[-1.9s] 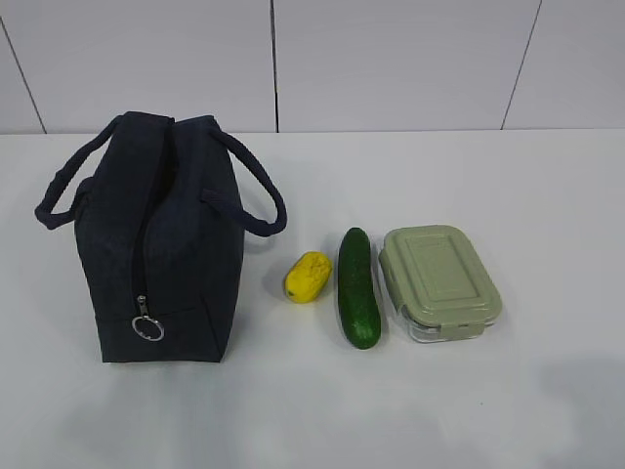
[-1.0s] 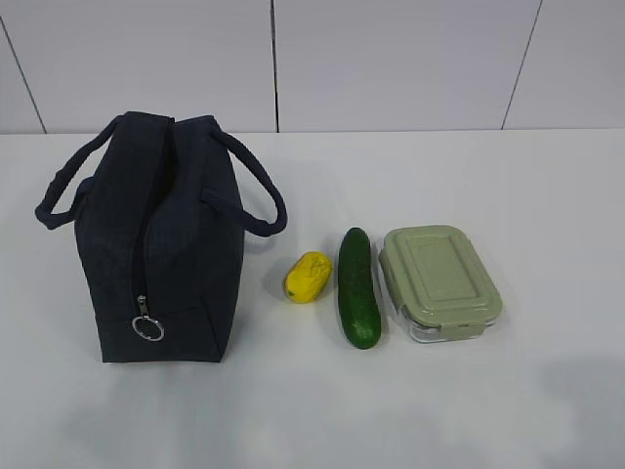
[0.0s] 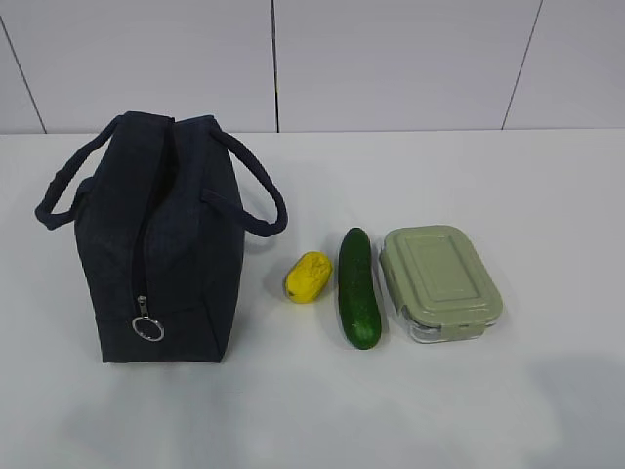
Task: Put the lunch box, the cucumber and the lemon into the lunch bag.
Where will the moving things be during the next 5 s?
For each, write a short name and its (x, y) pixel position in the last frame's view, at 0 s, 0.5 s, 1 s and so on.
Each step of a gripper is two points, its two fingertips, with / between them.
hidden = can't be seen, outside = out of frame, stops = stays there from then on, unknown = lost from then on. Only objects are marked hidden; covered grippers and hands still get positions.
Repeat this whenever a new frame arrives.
lunch box with green lid: (440, 282) (440, 282) (440, 282) (440, 282) (440, 282) (440, 282) (440, 282) (440, 282) (433, 283) (429, 284) (419, 287)
green cucumber: (358, 288) (358, 288) (358, 288) (358, 288) (358, 288) (358, 288) (358, 288) (358, 288) (358, 288) (355, 289) (344, 292)
robot's right gripper: outside outside (569, 320)/(586, 319) (545, 285)/(557, 289) (543, 237)/(552, 245) (508, 249)/(528, 271) (473, 249)/(493, 267) (454, 264)/(473, 280) (432, 280)/(450, 296) (432, 278)/(448, 292) (433, 276)/(444, 287)

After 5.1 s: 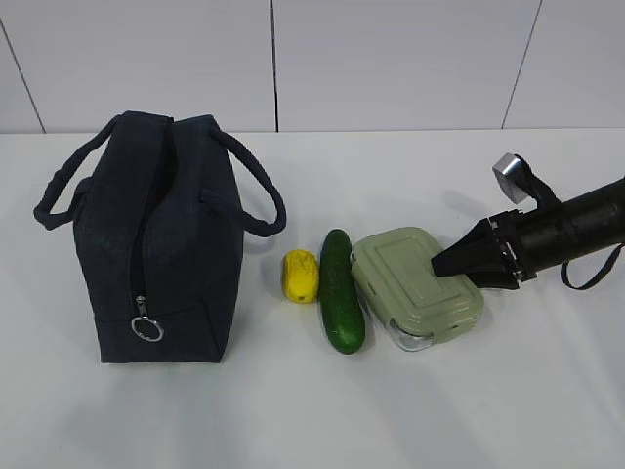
dark navy lunch bag: (159, 237) (159, 237) (159, 237) (159, 237) (147, 225) (118, 196) (138, 218) (124, 215) stops
lunch box with green lid: (417, 287) (417, 288) (417, 288) (417, 288) (417, 288) (417, 288) (417, 288) (417, 288) (416, 285) (424, 250) (416, 208)
robot's left gripper: outside outside outside (49, 184)/(80, 180) (107, 214)/(126, 212) (78, 146)/(81, 146) (94, 164)/(97, 165) (87, 165)/(90, 166) stops
robot's right gripper: (433, 276)/(444, 287) (433, 276)/(444, 287) (433, 276)/(444, 288) (433, 276)/(444, 288) (433, 276)/(444, 288) (433, 276)/(444, 288) (433, 276)/(444, 288) (432, 274)/(444, 288) (433, 273)/(444, 286) (438, 237)/(450, 248) (434, 193)/(446, 209)

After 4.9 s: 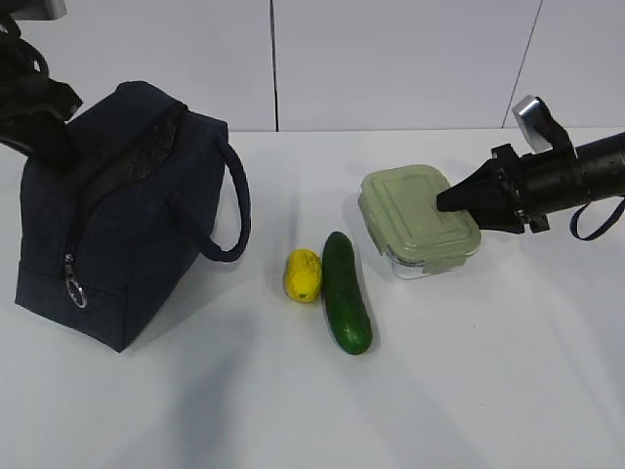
dark navy lunch bag: (124, 215) (124, 215) (124, 215) (126, 217) (121, 221) (134, 227) (148, 233) (166, 235) (165, 237) (162, 238) (160, 239)
lunch box with green lid: (419, 220) (405, 172) (308, 147) (263, 149) (253, 190) (234, 197) (219, 202) (203, 210) (184, 230) (177, 235) (170, 241)
robot's left gripper: (85, 165)/(88, 166) (85, 165)/(87, 166) (85, 165)/(87, 166) (110, 170)/(112, 170) (129, 171)/(131, 171) (145, 179)/(147, 179) (174, 184)/(176, 184) (202, 179)/(204, 179) (208, 189)/(210, 189) (206, 204)/(208, 204) (205, 204)/(207, 204)
robot's right gripper: (434, 207)/(446, 222) (420, 157)/(431, 174) (326, 130)/(339, 148) (278, 120)/(292, 140) (272, 171)/(285, 189) (241, 194)/(256, 212) (234, 183)/(246, 202) (216, 191)/(232, 206) (195, 215)/(214, 226) (188, 239)/(207, 250) (186, 251)/(211, 263)

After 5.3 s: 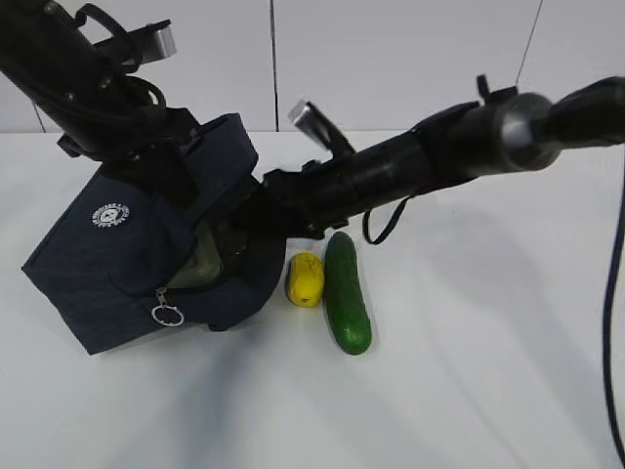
green cucumber: (346, 293) (346, 293) (346, 293) (347, 294) (347, 294) (362, 273) (355, 250) (294, 243) (246, 244) (229, 244) (211, 244)
robot's right gripper: (226, 226)/(250, 235) (309, 215)/(336, 221) (343, 246)/(375, 251) (321, 267)/(352, 272) (320, 266)/(344, 270) (327, 262)/(347, 263) (320, 228)/(339, 231) (263, 196)/(279, 206) (221, 182)/(233, 195) (192, 191)/(203, 207) (184, 190)/(202, 215)

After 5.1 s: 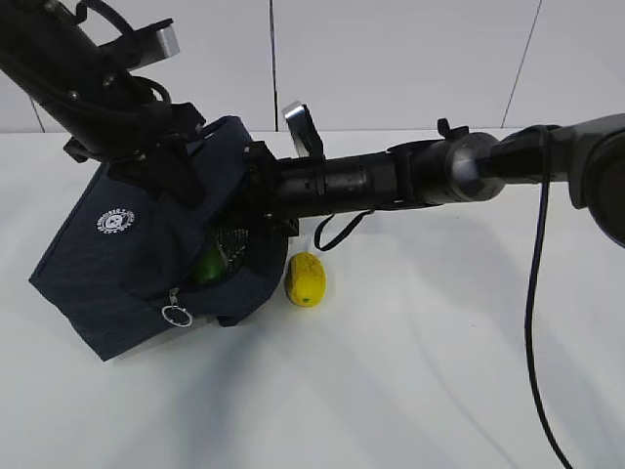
green cucumber: (207, 244) (193, 252) (188, 254) stops
yellow lemon: (305, 279) (305, 279) (305, 279) (305, 279) (305, 279) (311, 282) (319, 284) (327, 287) (289, 247) (255, 215) (240, 218)
robot's left gripper: (213, 207)/(215, 207) (214, 207)/(216, 206) (213, 207)/(215, 207) (211, 211)/(212, 211) (206, 215)/(208, 214) (203, 217)/(205, 217) (203, 218)/(205, 218) (203, 218)/(205, 218) (203, 218)/(205, 218) (209, 214)/(211, 214) (210, 213)/(212, 213)
robot's right gripper: (185, 193)/(202, 218) (251, 179)/(266, 200) (317, 212)/(340, 219) (303, 266)/(331, 264) (286, 280)/(315, 281) (278, 284)/(307, 286) (277, 289)/(302, 291) (308, 284)/(329, 283) (303, 213)/(322, 217) (232, 203)/(248, 213) (217, 185)/(239, 198)

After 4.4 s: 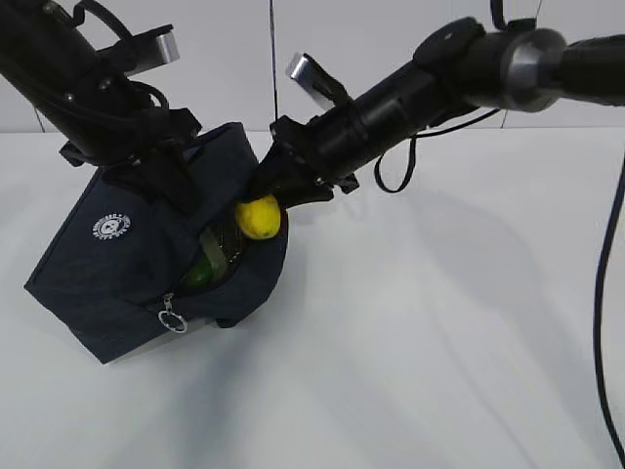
dark navy lunch bag: (159, 247) (160, 247) (161, 247) (160, 248) (159, 249) (174, 246) (251, 230) (312, 218) (312, 221) (312, 225) (311, 227)
yellow lemon: (258, 214) (243, 217) (228, 221) (228, 223) (228, 224) (228, 226) hidden hidden hidden hidden hidden
robot's left gripper: (208, 214)/(210, 214) (210, 213)/(212, 213) (209, 214)/(211, 214) (209, 215)/(211, 215) (209, 216)/(211, 216) (209, 216)/(211, 216) (249, 188)/(251, 187) (319, 190)/(321, 189) (313, 206)/(338, 197) (277, 130)/(308, 122) outside
robot's right gripper: (240, 200)/(257, 208) (217, 186)/(239, 199) (231, 184)/(251, 200) (282, 230)/(305, 242) (256, 255)/(279, 264) (259, 254)/(260, 254) (312, 177)/(313, 178) (353, 147)/(354, 147) (343, 142)/(361, 150) (340, 40)/(364, 54) outside

